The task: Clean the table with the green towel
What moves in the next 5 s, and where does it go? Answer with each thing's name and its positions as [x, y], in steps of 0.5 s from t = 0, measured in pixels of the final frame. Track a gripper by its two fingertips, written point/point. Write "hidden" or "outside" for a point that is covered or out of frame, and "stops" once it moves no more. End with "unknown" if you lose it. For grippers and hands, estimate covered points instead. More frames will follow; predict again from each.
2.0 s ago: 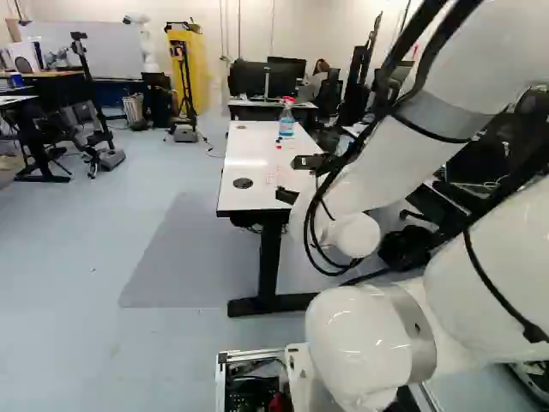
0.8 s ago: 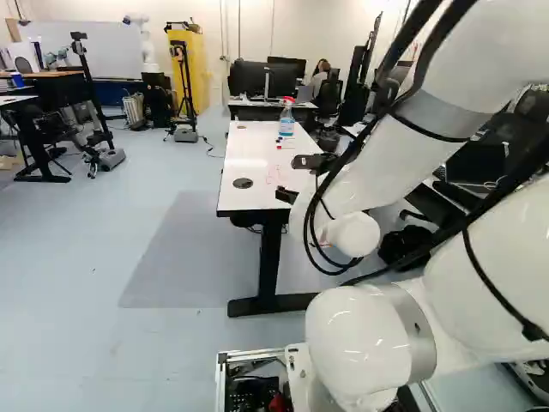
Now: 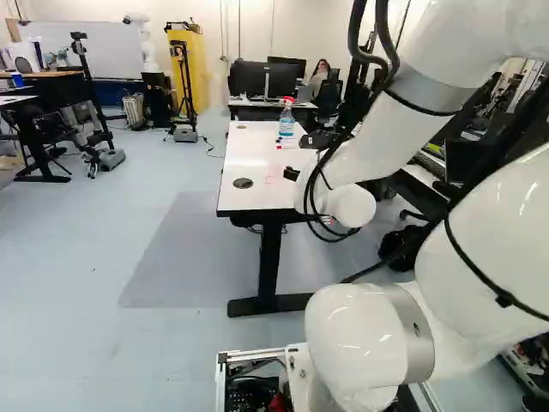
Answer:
green towel: hidden hidden [336, 186] [336, 186] [336, 186] [336, 186] [336, 186] [336, 185] [335, 184] [335, 178] [328, 171]
robot's right gripper: [290, 169]/[326, 171] [296, 165]/[330, 167] [305, 165]/[339, 168] [316, 164]/[349, 168] [323, 168]/[355, 173] [320, 172]/[351, 176] [319, 176]/[350, 181] [320, 177]/[348, 181] [330, 179]/[336, 180] [331, 172]/[336, 172] [326, 165]/[331, 165]

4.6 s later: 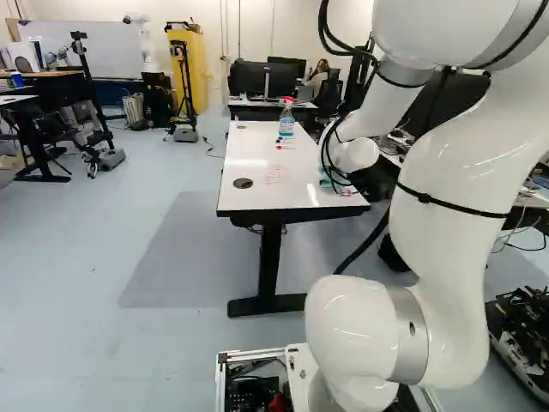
green towel: [335, 176] [327, 170] [319, 164] [307, 158] [300, 152] [296, 154] [293, 159] [291, 162] [291, 164] stops
robot's right gripper: [331, 169]/[336, 170] [324, 163]/[329, 164] [315, 159]/[319, 159] [305, 154]/[310, 155] [299, 148]/[303, 149] [295, 151]/[300, 152] [291, 154]/[295, 155] [290, 158]/[294, 158] [290, 160]/[294, 161] [290, 164]/[294, 164] [290, 165]/[294, 165]

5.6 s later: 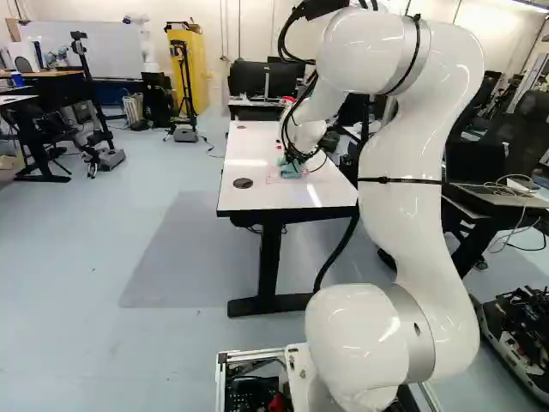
green towel: [290, 167] [286, 165] [276, 164] [269, 167] [266, 171] [269, 176] [278, 180] [286, 178] [290, 174] [284, 170] [274, 168]
robot's right gripper: [290, 166]/[294, 166] [283, 162]/[287, 163] [272, 162]/[277, 162] [264, 164]/[269, 164] [261, 169]/[265, 169] [265, 174]/[270, 174] [277, 177]/[281, 177] [288, 176]/[292, 176] [290, 171]/[295, 172] [282, 167]/[286, 167] [271, 165]/[276, 166]

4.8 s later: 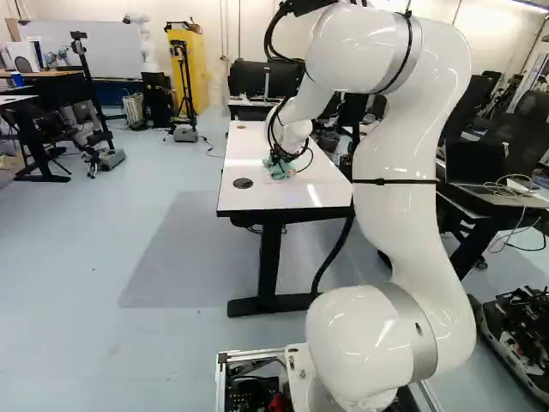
green towel: [278, 167] [268, 168] [262, 171] [263, 177] [272, 177] [281, 178] [281, 175] [276, 171] stops
robot's right gripper: [276, 166]/[280, 166] [265, 166]/[269, 166] [259, 169]/[263, 169] [261, 175]/[265, 175] [270, 178]/[275, 178] [281, 177]/[286, 177] [282, 172]/[287, 172] [273, 168]/[277, 168] stops

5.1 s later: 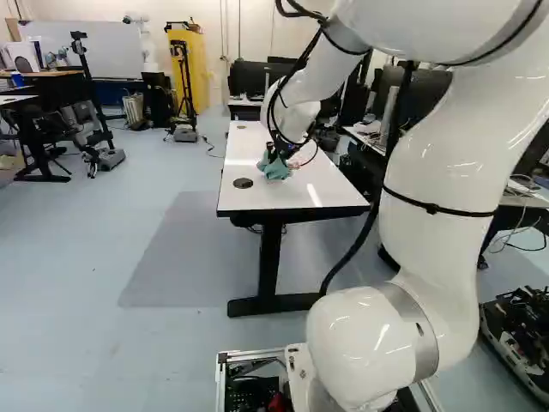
green towel: [274, 167] [277, 173] [278, 180] [278, 184] [281, 183] [288, 175] [293, 168] [292, 165] [291, 168] [290, 174] [290, 178]
robot's right gripper: [272, 165]/[277, 165] [274, 172]/[279, 172] [275, 179]/[280, 179] [275, 185]/[280, 185] [276, 185]/[282, 185] [286, 174]/[291, 174] [292, 164]/[297, 164] [292, 160]/[296, 160] [289, 164]/[294, 164] [290, 170]/[295, 170] [290, 172]/[294, 172]

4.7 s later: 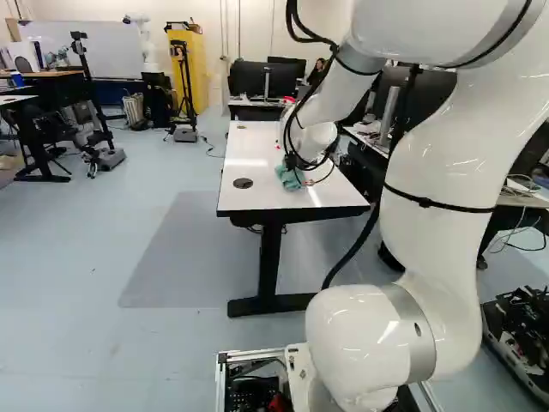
green towel: [290, 177] [290, 179] [291, 182] [291, 183] [290, 183] [282, 181] [271, 181] [266, 185] [273, 188] [284, 188] [295, 185]
robot's right gripper: [290, 171]/[294, 171] [290, 174]/[294, 174] [290, 179]/[294, 179] [290, 181]/[294, 181] [289, 182]/[294, 182] [279, 180]/[284, 180] [267, 180]/[272, 180] [261, 183]/[265, 183] [271, 186]/[276, 186] [284, 187]/[289, 187] [294, 185]/[299, 185]

